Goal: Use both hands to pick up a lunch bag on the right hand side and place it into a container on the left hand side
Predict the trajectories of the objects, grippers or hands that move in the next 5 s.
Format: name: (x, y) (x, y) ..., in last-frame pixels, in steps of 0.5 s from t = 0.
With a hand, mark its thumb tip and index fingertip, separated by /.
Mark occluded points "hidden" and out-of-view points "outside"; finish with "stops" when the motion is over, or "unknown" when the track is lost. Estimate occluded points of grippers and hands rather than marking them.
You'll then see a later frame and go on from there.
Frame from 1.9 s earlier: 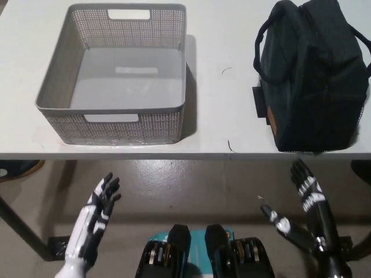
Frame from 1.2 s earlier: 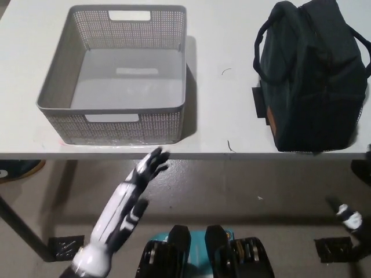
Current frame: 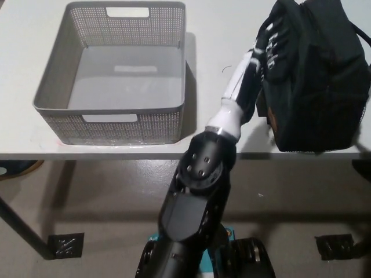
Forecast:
black lunch bag: (314, 75) (314, 75) (314, 75) (314, 75) (299, 58) (260, 53) (249, 51) (246, 47) (259, 17) (263, 8) (246, 2)
left hand: (261, 60)/(280, 19) (252, 16)/(274, 17) (237, 62)/(247, 37) (261, 42)/(242, 30) (260, 43)/(246, 38) (238, 36)/(228, 40) (226, 32)/(218, 40) (224, 28)/(216, 36) (225, 0)/(223, 0) (229, 0)/(228, 0) outside
right hand: outside (364, 60)/(370, 38) (361, 61)/(370, 38) (343, 69)/(370, 43) (321, 46)/(350, 29) (279, 37)/(305, 27) (263, 35)/(290, 24) (246, 30)/(277, 13) (256, 0)/(290, 0) (270, 0)/(303, 0) outside

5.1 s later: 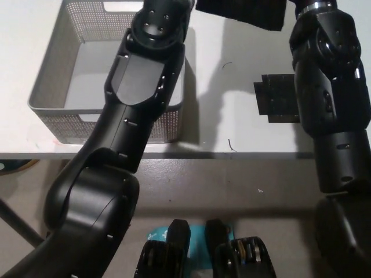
black lunch bag: (243, 1) (223, 1) (193, 2) (135, 10) (81, 30) (94, 42) (117, 47) (120, 51) (123, 52) (123, 53) (125, 54)
left hand: outside outside (143, 0)/(142, 0) (81, 0)/(80, 0) (19, 0)/(17, 0) (31, 0)/(34, 0) (60, 0)/(64, 0) (41, 18)/(44, 19) (9, 62)/(8, 47) (23, 108)/(47, 90) (72, 166)/(91, 175)
right hand: outside outside outside (130, 1)/(161, 0) (46, 9)/(97, 0) (67, 22)/(115, 0) (119, 19)/(163, 0) (203, 13)/(249, 0) (265, 41)/(312, 0) (270, 119)/(311, 41) (275, 209)/(320, 135)

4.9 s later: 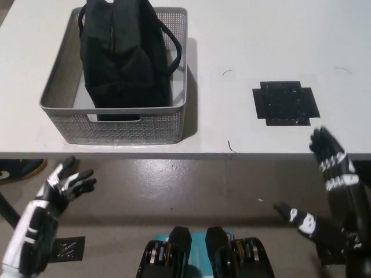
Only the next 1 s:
left hand: (72, 158)/(92, 171) (68, 220)/(86, 197) (73, 214)/(90, 193)
right hand: (275, 206)/(322, 127) (270, 230)/(302, 186) (270, 220)/(300, 179)

